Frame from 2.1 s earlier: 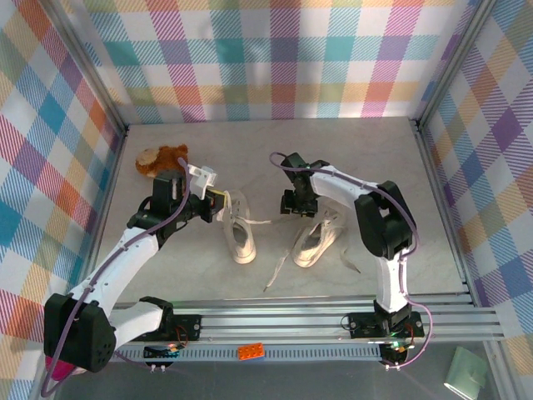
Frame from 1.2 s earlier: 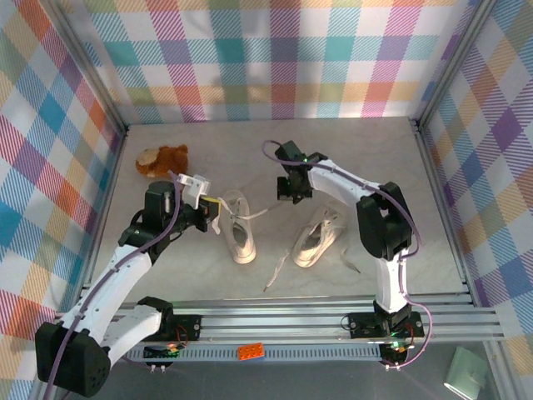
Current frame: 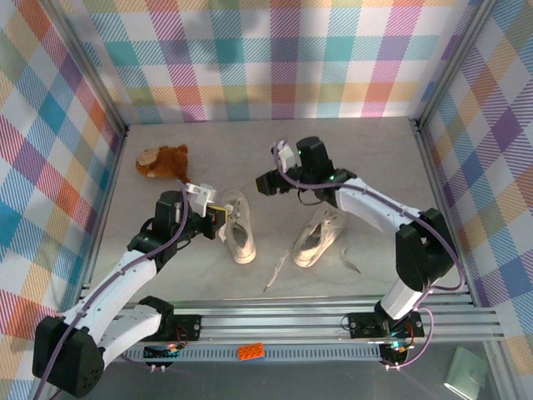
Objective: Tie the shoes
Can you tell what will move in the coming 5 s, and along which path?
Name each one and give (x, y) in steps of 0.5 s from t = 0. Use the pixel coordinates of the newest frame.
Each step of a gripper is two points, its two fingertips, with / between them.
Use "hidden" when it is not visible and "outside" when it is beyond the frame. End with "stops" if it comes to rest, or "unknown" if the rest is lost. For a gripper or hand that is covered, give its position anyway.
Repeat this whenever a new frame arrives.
white shoelace: (230, 211) (228, 213) (223, 215) (219, 216) (218, 217) (219, 213) (220, 208) (224, 205) (232, 208) (237, 211) (236, 214)
robot's left gripper: (226, 211)/(226, 211) (225, 204)/(225, 204) (226, 199)/(226, 199) (212, 196)/(225, 197) (179, 218)/(192, 209) (183, 228)/(193, 221) (190, 202)/(190, 202) (217, 196)/(217, 197) (257, 218)/(257, 218) (257, 215)/(270, 223) (206, 187)/(220, 188)
robot's right gripper: (255, 183)/(267, 176) (233, 217)/(242, 201) (221, 214)/(229, 199) (224, 209)/(225, 209) (224, 212)/(224, 211) (225, 215)/(225, 215) (225, 207)/(226, 206) (228, 205)/(228, 204) (230, 203)/(230, 203) (230, 203)/(230, 202) (234, 208)/(234, 208)

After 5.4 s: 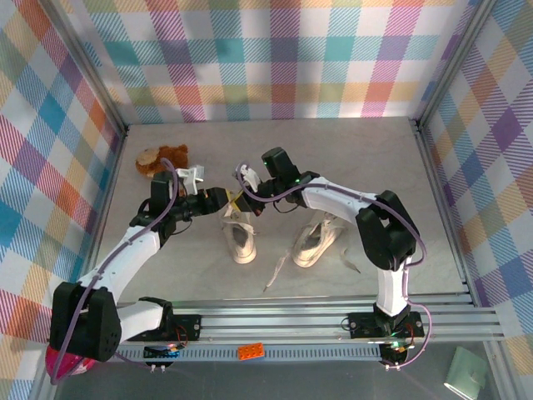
robot's left gripper: (219, 196)/(229, 194) (228, 196)/(230, 195) (226, 194)/(226, 194) (226, 195)/(226, 195) (226, 195)/(226, 195) (225, 197)/(225, 197) (223, 199)/(223, 199) (223, 200)/(223, 200) (222, 201)/(222, 201) (221, 202)/(221, 202) (216, 206)/(216, 206)
robot's right gripper: (232, 206)/(232, 205) (228, 208)/(228, 208) (242, 206)/(246, 199) (240, 216)/(245, 209) (246, 228)/(248, 225) (251, 217)/(251, 216) (257, 230)/(259, 227) (237, 203)/(242, 198) (233, 214)/(237, 209) (238, 212)/(238, 211) (239, 206)/(239, 206)

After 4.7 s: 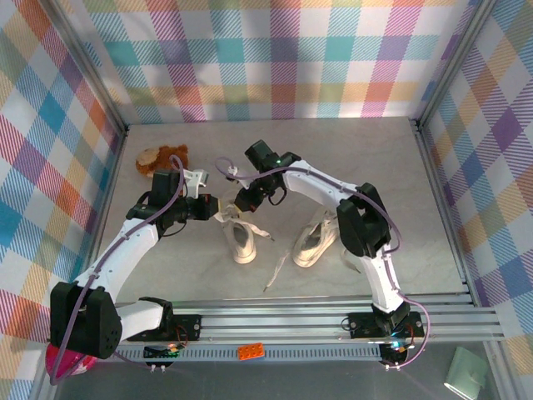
white sneaker: (238, 227) (241, 226) (243, 226) (246, 226) (248, 224) (250, 223) stops
white shoelace: (239, 221) (240, 220) (244, 220) (247, 221) (252, 219) (254, 218) stops
robot's left gripper: (219, 204)/(219, 204) (215, 207)/(215, 207) (204, 195)/(218, 199) (228, 204)/(237, 217) (239, 208)/(244, 217) (241, 210)/(246, 221) (244, 214)/(245, 216) (243, 212)/(243, 212) (239, 203)/(246, 215) (242, 200)/(248, 214) (245, 206)/(248, 216)
robot's right gripper: (238, 207)/(238, 207) (242, 207)/(242, 207) (241, 207)/(241, 207) (242, 206)/(242, 206) (245, 205)/(245, 205) (246, 207)/(246, 206) (247, 207)/(247, 207) (249, 209)/(249, 209) (251, 204)/(252, 204) stops

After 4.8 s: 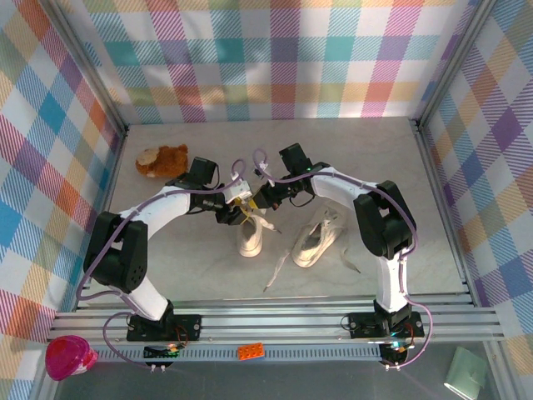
robot's left gripper: (243, 204)/(248, 216) (248, 209)/(248, 212) (248, 207)/(249, 207) (249, 205)/(249, 205) (248, 199)/(250, 202) (246, 197)/(251, 207) (248, 193)/(251, 207) (251, 197)/(252, 208) (252, 205)/(252, 205) (250, 197)/(250, 197) (252, 198)/(252, 198)

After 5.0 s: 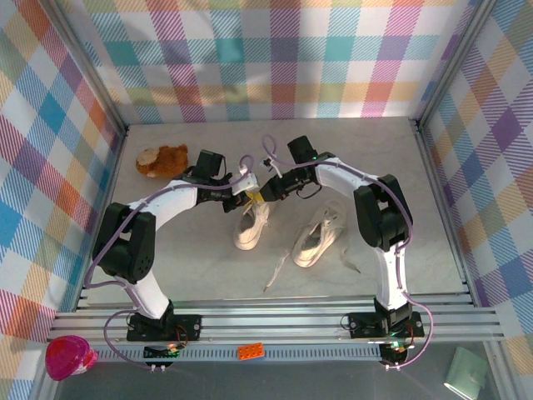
robot's left gripper: (253, 197)/(253, 198) (254, 193)/(254, 193) (255, 193)/(255, 194) (255, 193)/(255, 194) (255, 194)/(255, 194) (255, 194)/(255, 194) (255, 195)/(255, 196) (253, 196)/(253, 197) (254, 195)/(254, 195) (245, 185)/(251, 197) (209, 175)/(222, 178)
robot's right gripper: (257, 198)/(258, 197) (264, 188)/(266, 188) (258, 196)/(261, 196) (259, 197)/(261, 197) (258, 195)/(260, 196) (258, 195)/(259, 195) (255, 195)/(255, 196) (256, 197)/(256, 197) (259, 195)/(259, 195) (260, 197)/(261, 197) (257, 200)/(257, 200)

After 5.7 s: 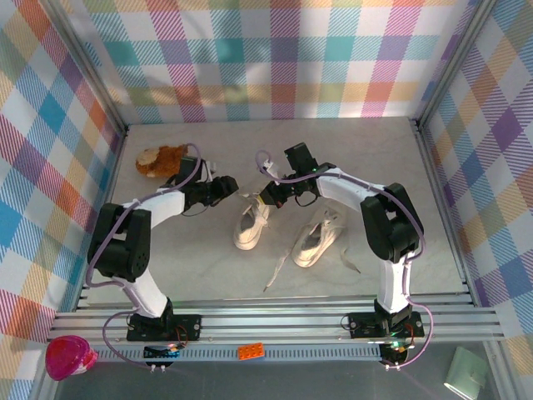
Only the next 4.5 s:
robot's left gripper: (228, 194)/(238, 188) (241, 190)/(242, 189) (232, 191)/(232, 191) (227, 206)/(234, 204) (238, 188)/(245, 194) (244, 188)/(249, 198) (248, 189)/(252, 199) (251, 191)/(254, 199) (250, 198)/(250, 198) (248, 205)/(248, 205)

